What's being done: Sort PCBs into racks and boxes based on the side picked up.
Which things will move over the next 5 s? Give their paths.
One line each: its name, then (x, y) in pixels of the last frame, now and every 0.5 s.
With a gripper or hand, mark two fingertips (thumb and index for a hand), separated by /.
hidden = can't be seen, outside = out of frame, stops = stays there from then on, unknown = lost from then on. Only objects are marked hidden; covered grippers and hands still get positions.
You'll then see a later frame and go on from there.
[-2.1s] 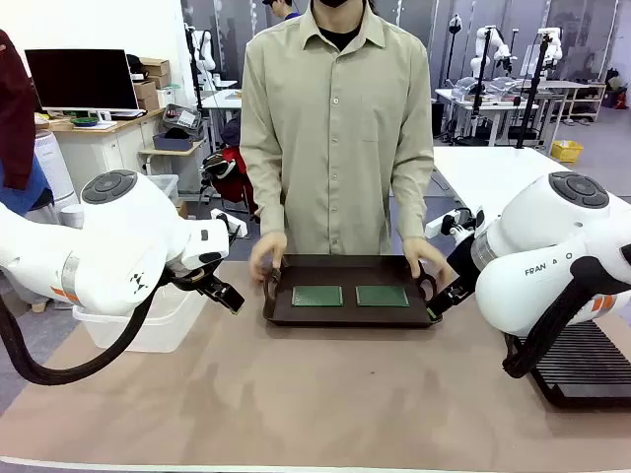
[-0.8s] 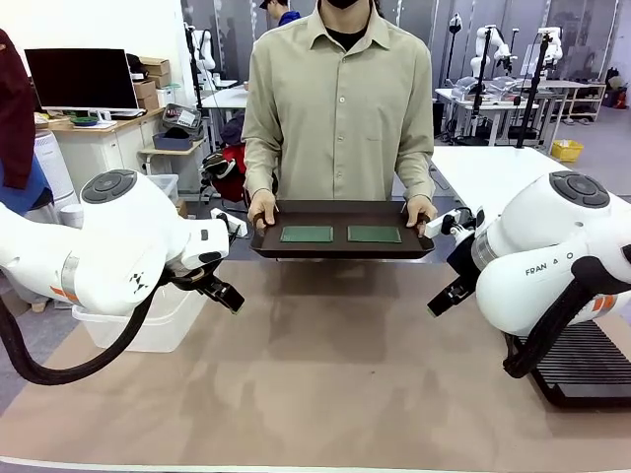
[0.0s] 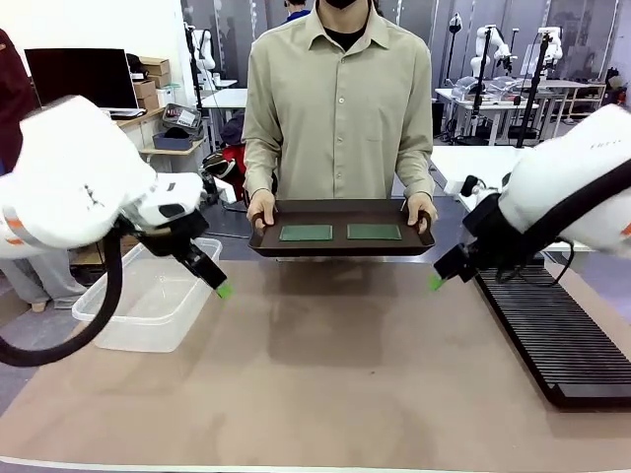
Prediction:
dark brown tray with handles: (341, 228) (339, 228) (338, 227) (338, 227) (338, 226) (339, 226) (339, 225) (339, 225) (335, 224) (320, 222) (294, 220)
green circuit board: (374, 232) (372, 232) (371, 231) (371, 231) (371, 230) (372, 230) (372, 229) (371, 228) (367, 223) (387, 173) (428, 132)
green circuit board: (306, 233) (303, 233) (303, 232) (303, 232) (303, 231) (304, 231) (304, 230) (303, 228) (301, 227) (287, 225) (261, 222)
hand on the left: (269, 223)/(260, 229) (266, 223)/(257, 229) (265, 222)/(256, 228) (265, 222)/(256, 228) (266, 221)/(257, 227) (267, 221)/(258, 227) (267, 220)/(258, 226) (267, 218)/(257, 223) (267, 217)/(257, 222) (256, 214)/(246, 218) (235, 211)/(224, 214)
hand on the right: (410, 224)/(422, 230) (409, 224)/(421, 230) (408, 223)/(420, 229) (408, 222)/(420, 228) (409, 221)/(420, 227) (409, 221)/(421, 227) (409, 221)/(421, 227) (407, 219)/(415, 225) (388, 212)/(387, 219) (394, 169)/(385, 180) (423, 134)/(410, 149)
robot's left gripper: (231, 297)/(209, 277) (217, 241)/(200, 220) (202, 212)/(185, 193) (207, 216)/(191, 197) (205, 195)/(188, 178) (202, 178)/(185, 161) (200, 171)/(182, 154) stops
robot's right gripper: (459, 281)/(429, 288) (483, 217)/(456, 220) (506, 187)/(479, 191) (504, 190)/(477, 193) (518, 173)/(491, 177) (528, 159)/(501, 163) stops

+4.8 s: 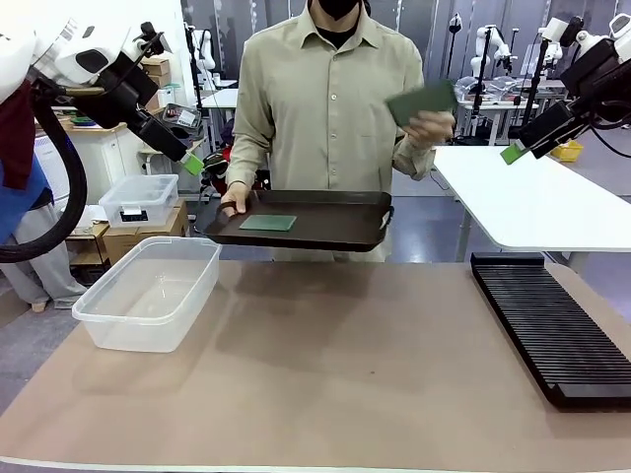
dark brown tray with handles: (301, 220) (284, 220) (296, 220) (308, 221) (314, 220) (315, 220) (315, 221) (316, 221) stops
green circuit board: (421, 102) (439, 176) (442, 182) (445, 188) (448, 188) (449, 187) (451, 187) (453, 186) (455, 186) (457, 188) (460, 189)
green circuit board: (268, 223) (251, 222) (262, 222) (274, 223) (280, 222) (281, 223) (282, 224) (283, 224) stops
hand on the left: (242, 212)/(231, 215) (226, 209)/(214, 212) (236, 210)/(224, 213) (245, 211)/(234, 214) (251, 211)/(240, 214) (252, 211)/(241, 214) (251, 212)/(241, 215) (252, 212)/(241, 215) stops
hand on the right: (419, 111)/(405, 128) (430, 169)/(416, 181) (433, 174)/(423, 186) (436, 179)/(431, 190) (438, 181)/(435, 191) (439, 180)/(436, 190) (440, 180)/(438, 190) (441, 179)/(439, 189) (443, 179)/(441, 189) (446, 181)/(443, 190) (449, 182)/(446, 191)
robot's right gripper: (530, 156)/(503, 160) (530, 156)/(503, 160) (530, 156)/(503, 160) (530, 156)/(503, 160) (530, 156)/(503, 160) (531, 167)/(504, 158) (534, 184)/(508, 160) (532, 187)/(507, 161) (527, 192)/(502, 163) (498, 203)/(480, 167) (489, 201)/(480, 161)

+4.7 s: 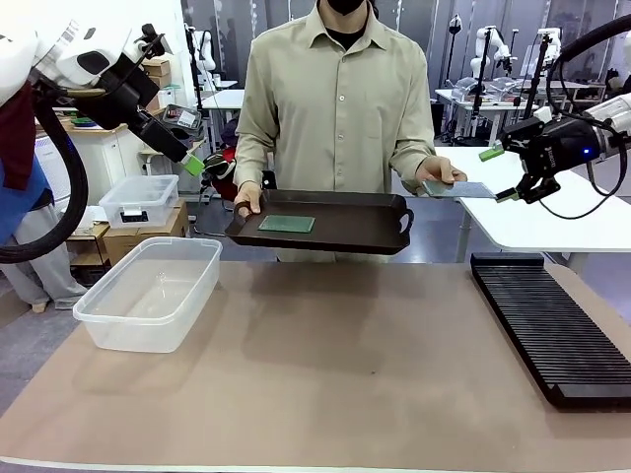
hand on the right: (448, 181)/(445, 191) (450, 182)/(447, 192) (453, 182)/(448, 192) (455, 182)/(449, 191) (455, 180)/(449, 190) (455, 178)/(449, 188) (454, 175)/(449, 186) (454, 175)/(449, 186) (453, 172)/(450, 189) (440, 172)/(444, 207) (391, 220)/(400, 225)
robot's right gripper: (493, 199)/(479, 160) (489, 202)/(480, 163) (487, 201)/(479, 161) (481, 203)/(479, 160) (470, 188)/(470, 181) (475, 183)/(475, 182) stops

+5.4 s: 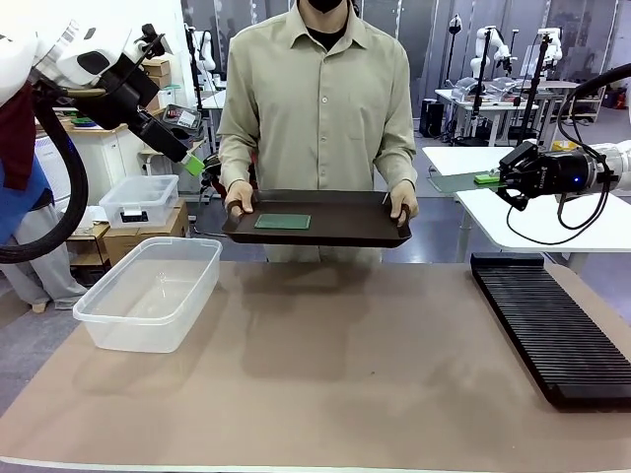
dark brown tray with handles: (317, 218) (328, 218) (332, 217) (333, 216) stops
green circuit board: (466, 182) (478, 176) (502, 173) (507, 175) (512, 176) (554, 194) (560, 206) (558, 211) (555, 217) (549, 233) (544, 245)
green circuit board: (283, 222) (294, 222) (297, 221) (297, 220) (298, 219) stops
hand on the left: (248, 211)/(237, 214) (259, 211)/(248, 215) (263, 210)/(252, 214) (264, 209)/(253, 213) stops
hand on the right: (394, 216)/(404, 221) (401, 216)/(411, 221) (405, 215)/(414, 220) (406, 214)/(415, 219) stops
robot's right gripper: (475, 184)/(475, 182) (489, 176)/(490, 175) (515, 171)/(515, 171) (518, 171)/(518, 171) (521, 180)/(522, 179) (562, 197)/(563, 197) (567, 214)/(567, 214) (566, 211)/(567, 212) (560, 221)/(561, 222) (556, 235)/(557, 236) (550, 248)/(550, 248)

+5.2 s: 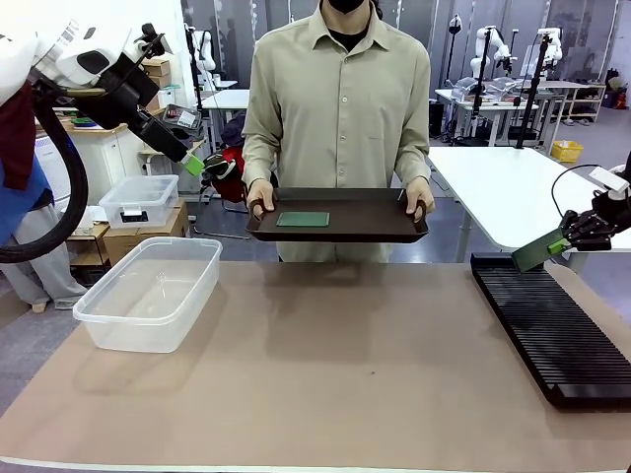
green circuit board: (541, 249) (536, 255) (531, 261) (527, 267) (526, 268) (524, 269) (521, 272) (518, 277) stops
robot's right gripper: (548, 251)/(548, 251) (541, 258)/(541, 258) (535, 262)/(535, 262) (532, 269)/(532, 269) (531, 270)/(532, 271) (530, 272)/(530, 272) (526, 275)/(527, 276) (525, 273)/(532, 278) (525, 261)/(545, 276) (532, 242)/(554, 260) (539, 228)/(561, 249)

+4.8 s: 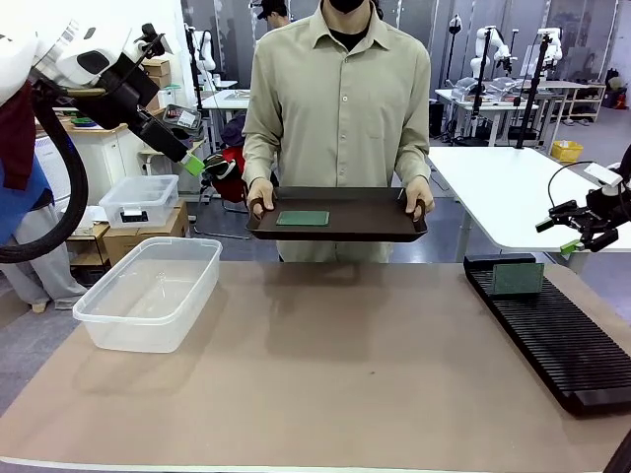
dark brown tray with handles: (337, 214) (337, 215) (338, 216) (338, 216) (338, 216) (337, 215) (336, 215) (336, 217) (336, 217) (338, 215) (349, 209)
hand on the right: (409, 211)/(418, 216) (409, 212)/(419, 217) (410, 212)/(419, 217) (410, 212)/(419, 218) (410, 212)/(419, 218) (409, 212)/(418, 218) (408, 212)/(418, 218) (408, 214)/(417, 219) (408, 214)/(417, 220) (398, 213)/(405, 219) (349, 209)/(345, 218)
robot's right gripper: (538, 231)/(560, 251) (540, 229)/(561, 249) (540, 229)/(561, 249) (543, 200)/(564, 220) (542, 175)/(556, 186) (552, 155)/(560, 164) (558, 158)/(566, 170) (563, 153)/(569, 164) (572, 147)/(572, 157) stops

